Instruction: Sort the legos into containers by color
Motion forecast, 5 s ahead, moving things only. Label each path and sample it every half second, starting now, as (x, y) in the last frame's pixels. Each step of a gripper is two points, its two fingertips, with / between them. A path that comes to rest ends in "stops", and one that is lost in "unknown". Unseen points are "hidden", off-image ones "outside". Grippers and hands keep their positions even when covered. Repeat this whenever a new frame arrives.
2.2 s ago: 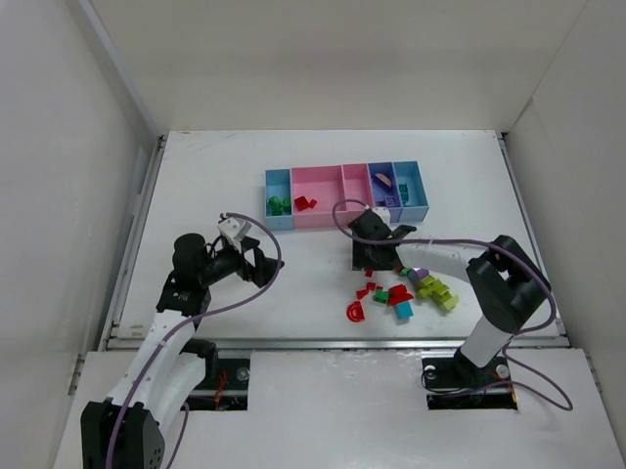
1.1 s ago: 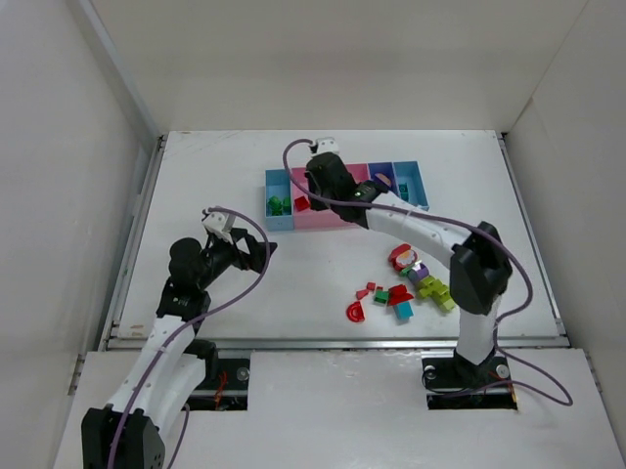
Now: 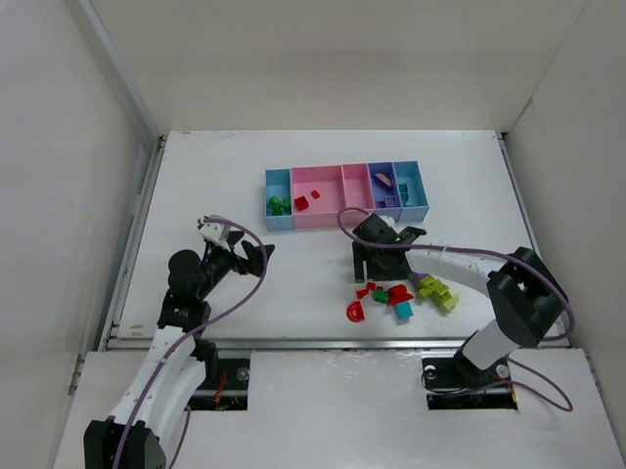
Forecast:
small red brick: (371, 285) hidden hidden hidden hidden hidden (325, 193) (325, 193) (325, 193) (325, 193) hidden
red arch piece: (355, 312) (355, 312) (355, 312) (355, 312) (355, 312) (355, 312) (355, 312) (351, 310) (340, 280) (324, 206) (319, 181)
robot's right gripper: (361, 279)/(389, 278) (363, 290)/(380, 289) (365, 286)/(373, 285) (326, 199)/(333, 197) (316, 194)/(346, 186) (336, 277)/(362, 265) (345, 319)/(369, 309) (353, 318)/(363, 314) (342, 305)/(347, 302) (319, 195)/(324, 194) (310, 195)/(328, 190)

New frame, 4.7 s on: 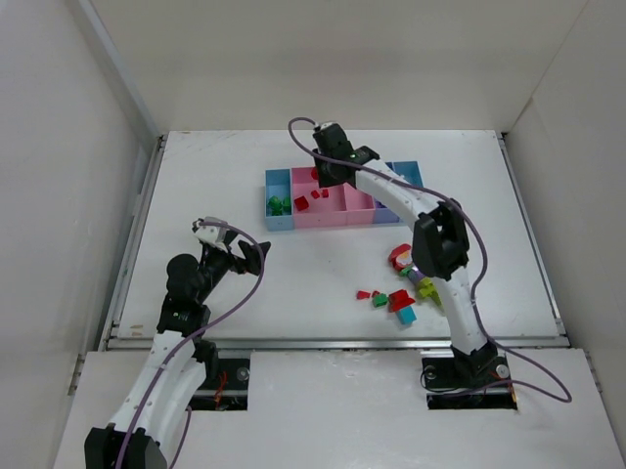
red arch piece: (318, 174) (320, 186) (322, 191) stops
small red wedge brick: (363, 294) (363, 294) (363, 294) (363, 294) (364, 293) hidden (310, 198) stops
robot's right gripper: (320, 183)/(325, 181) (308, 195)/(329, 188) (332, 264)/(353, 247) (355, 303)/(370, 285) (362, 296)/(366, 291) (320, 215)/(326, 213) (293, 181)/(319, 178) (343, 214)/(373, 215) (361, 292)/(390, 287) (369, 305)/(388, 302) (367, 297)/(379, 295)

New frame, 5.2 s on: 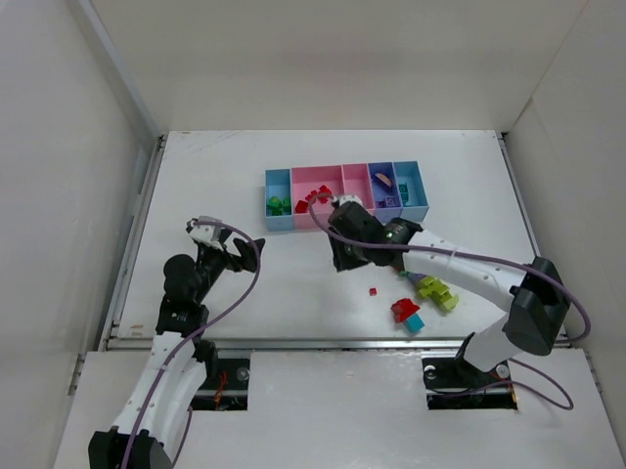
tiny red brick: (373, 291) (373, 291) (373, 291) (373, 291) (373, 291) hidden hidden (370, 285) hidden (305, 187) (305, 187)
robot's left gripper: (230, 228)/(262, 238) (210, 227)/(245, 229) stops
robot's right gripper: (335, 262)/(347, 258) (261, 195)/(271, 191) (259, 196)/(285, 186) (286, 172)/(320, 162) (360, 285)/(378, 281) (366, 294)/(382, 292) (371, 289)/(375, 288) (341, 232)/(346, 232) (311, 193)/(336, 192) (349, 209)/(383, 210) (387, 293)/(422, 296)

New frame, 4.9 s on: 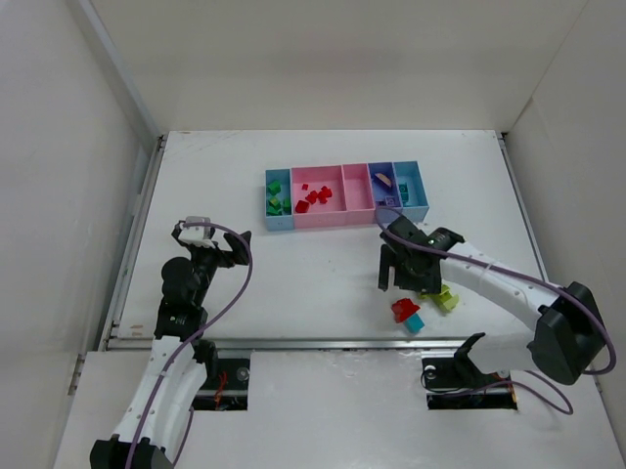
flat red piece: (401, 305) (401, 306) (395, 299) (352, 249) (288, 212) (271, 213) (273, 212) (275, 211) (302, 190) (271, 206) (264, 209)
wide red sloped brick: (407, 312) (407, 313) (397, 307) (352, 255) (287, 220) (270, 222) (274, 220) (278, 219) (303, 197) (273, 214) (268, 232)
teal brick: (414, 322) (413, 324) (400, 319) (354, 267) (292, 233) (276, 232) (276, 231) (277, 230) (302, 206) (277, 224) (269, 241)
robot's left gripper: (213, 227)/(248, 231) (213, 227)/(249, 231) (213, 227)/(249, 231) (248, 226)/(276, 247) (266, 218)/(288, 243) (255, 212)/(282, 231) (266, 217)/(282, 230) (265, 224)/(278, 236) (265, 233)/(275, 242) (258, 219)/(283, 239) (264, 217)/(276, 224)
robot's right gripper: (386, 289)/(421, 292) (388, 308)/(416, 306) (395, 310)/(408, 308) (340, 230)/(352, 230) (280, 200)/(293, 202) (271, 207)/(283, 209) (266, 215)/(277, 216) (277, 202)/(288, 203) (308, 180)/(319, 182) (267, 197)/(277, 198) (258, 210)/(268, 210)

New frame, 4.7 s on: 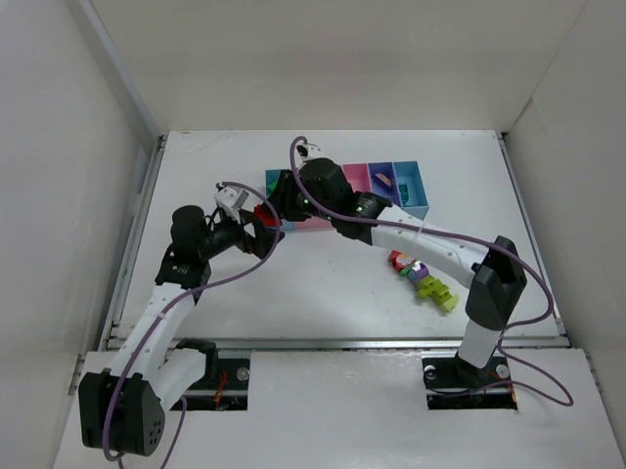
flat red piece: (264, 210) (264, 209) (274, 207) (318, 203) (329, 208) (329, 208) (329, 208) (329, 208) (329, 208) (329, 208) hidden
wide red sloped brick: (266, 218) (269, 242) (271, 262) (271, 262) (271, 262) hidden (268, 261) (266, 261) (266, 256) (271, 233) (272, 210)
teal brick: (271, 228) (268, 251) (265, 271) (265, 271) (265, 271) (265, 271) (265, 271) (265, 272) (266, 269) (270, 245) (268, 220)
robot's left gripper: (258, 215)/(284, 232) (266, 219)/(271, 222) (265, 224)/(267, 225) (249, 226)/(275, 239) (241, 228)/(265, 237) (215, 222)/(231, 226) (210, 224)/(227, 227) (210, 224)/(226, 227) (210, 224)/(227, 227) (222, 223)/(252, 240) (246, 223)/(271, 248)
robot's right gripper: (262, 207)/(272, 207) (258, 210)/(268, 210) (273, 194)/(283, 195) (297, 180)/(328, 182) (274, 214)/(300, 198) (275, 283)/(286, 267) (275, 272)/(285, 258) (277, 271)/(282, 262) (276, 270)/(278, 266) (282, 244)/(286, 241) (282, 223)/(287, 220)

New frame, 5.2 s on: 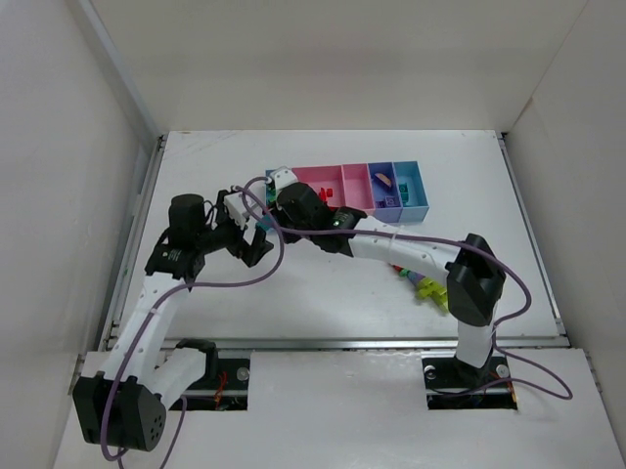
wide red sloped brick: (270, 213) (265, 215) (264, 216) (277, 207) (310, 186) (311, 204) (312, 204) (312, 204) (312, 204) hidden (312, 204)
robot's left gripper: (249, 218)/(273, 244) (252, 215)/(269, 233) (258, 222)/(266, 230) (256, 224)/(263, 232) (257, 229)/(264, 236) (265, 227)/(270, 237) (272, 215)/(276, 227) (271, 214)/(275, 227) (269, 214)/(273, 227) (262, 219)/(267, 231) (259, 216)/(264, 227)
robot's right gripper: (278, 227)/(283, 224) (271, 234)/(275, 231) (270, 232)/(274, 229) (290, 213)/(294, 211) (312, 204)/(322, 203) (301, 209)/(321, 200) (277, 225)/(273, 213) (274, 229)/(267, 220) (266, 228)/(263, 225) (312, 198)/(312, 198) (356, 171)/(356, 171)

